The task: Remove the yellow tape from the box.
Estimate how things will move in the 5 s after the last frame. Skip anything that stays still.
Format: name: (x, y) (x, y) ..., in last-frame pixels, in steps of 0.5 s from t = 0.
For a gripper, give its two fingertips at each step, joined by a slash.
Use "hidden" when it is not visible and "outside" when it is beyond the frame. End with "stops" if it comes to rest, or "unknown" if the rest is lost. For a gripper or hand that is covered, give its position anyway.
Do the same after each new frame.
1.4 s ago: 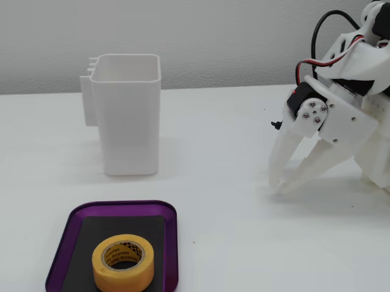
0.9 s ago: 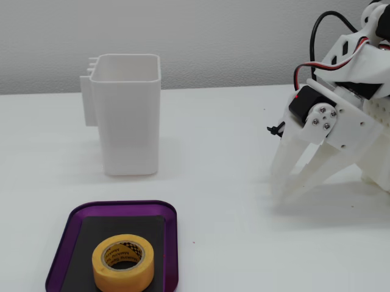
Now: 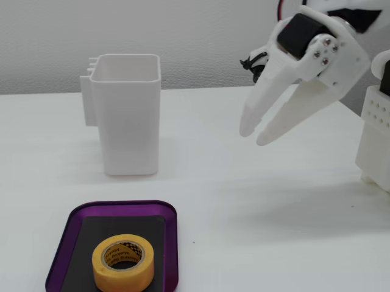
yellow tape roll: (123, 263) (123, 263) (123, 263) (123, 263) (123, 263) (123, 263) (123, 263) (132, 265) (151, 239) (179, 149) (217, 154)
purple tray with black liner: (115, 249) (115, 249) (115, 249) (115, 249) (115, 249) (115, 249) (115, 249) (123, 249) stops
white robot gripper: (244, 134)/(260, 144) (166, 193)/(198, 190) (138, 234)/(173, 225) (126, 253)/(161, 243) (125, 256)/(160, 246) (127, 255)/(162, 246) (127, 257)/(162, 247) (141, 265)/(170, 263) (162, 236)/(182, 237) (190, 150)/(207, 157) (227, 157)/(242, 164)

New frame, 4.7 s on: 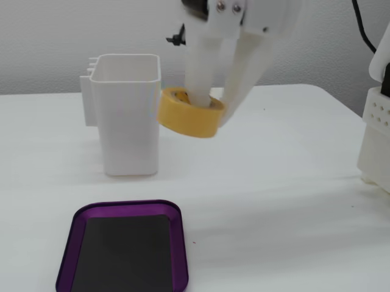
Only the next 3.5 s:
yellow tape roll: (191, 113) (235, 181) (255, 215) (251, 220) (247, 221) stops
white robot gripper: (202, 116)/(218, 125) (244, 184)/(258, 189) (258, 216)/(279, 218) (244, 210)/(280, 208) (235, 174)/(275, 178) (236, 120)/(269, 149) (247, 162)/(277, 182) (254, 188)/(282, 201)

